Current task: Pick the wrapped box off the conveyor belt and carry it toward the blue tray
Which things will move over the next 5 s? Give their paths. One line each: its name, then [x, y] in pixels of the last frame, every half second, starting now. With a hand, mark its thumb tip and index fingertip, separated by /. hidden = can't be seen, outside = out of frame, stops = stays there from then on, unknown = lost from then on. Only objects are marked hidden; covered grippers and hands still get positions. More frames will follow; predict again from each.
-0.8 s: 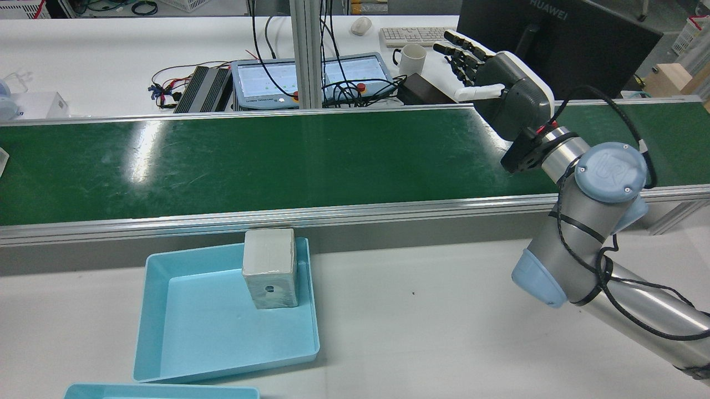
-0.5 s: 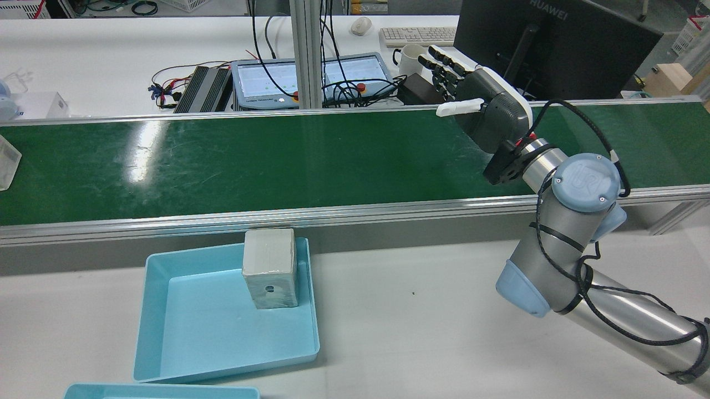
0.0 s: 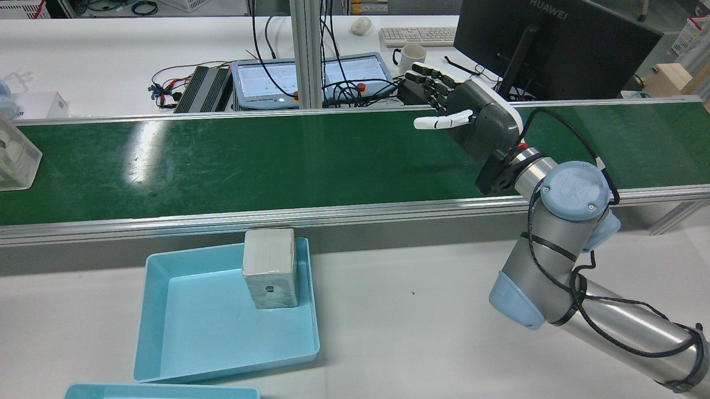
plastic-wrapped white box: [11, 152] [19, 143] [34, 140] [48, 137] [68, 136] [89, 135] [111, 134] [133, 133] [155, 132] [177, 131] [200, 130]
five-fingered robot hand: [415, 123]/[413, 67] [414, 116]/[408, 60] [410, 119]/[404, 61] [406, 121]/[400, 63] [404, 123]/[397, 65] [404, 121]/[396, 62] [410, 115]/[399, 55] [410, 114]/[395, 55] [388, 109]/[377, 55] [373, 125]/[364, 69] [369, 131]/[361, 75]

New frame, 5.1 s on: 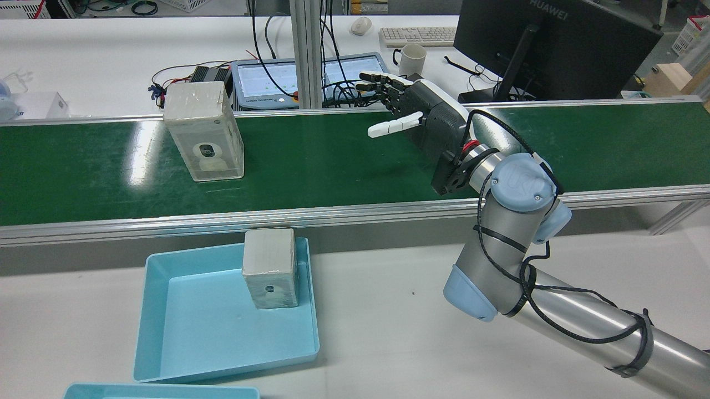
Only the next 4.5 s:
plastic-wrapped white box: [204, 130] [226, 129] [249, 128] [268, 127] [275, 127] [282, 127] [278, 138] [266, 158] [246, 220] [204, 274]
five-fingered robot hand: [368, 132]/[361, 75] [368, 134]/[360, 79] [369, 137]/[360, 82] [359, 143]/[351, 88] [326, 149]/[324, 93] [294, 154]/[298, 97] [274, 159]/[281, 103] [262, 164]/[272, 110] [239, 241]/[247, 174] [261, 287]/[242, 204]

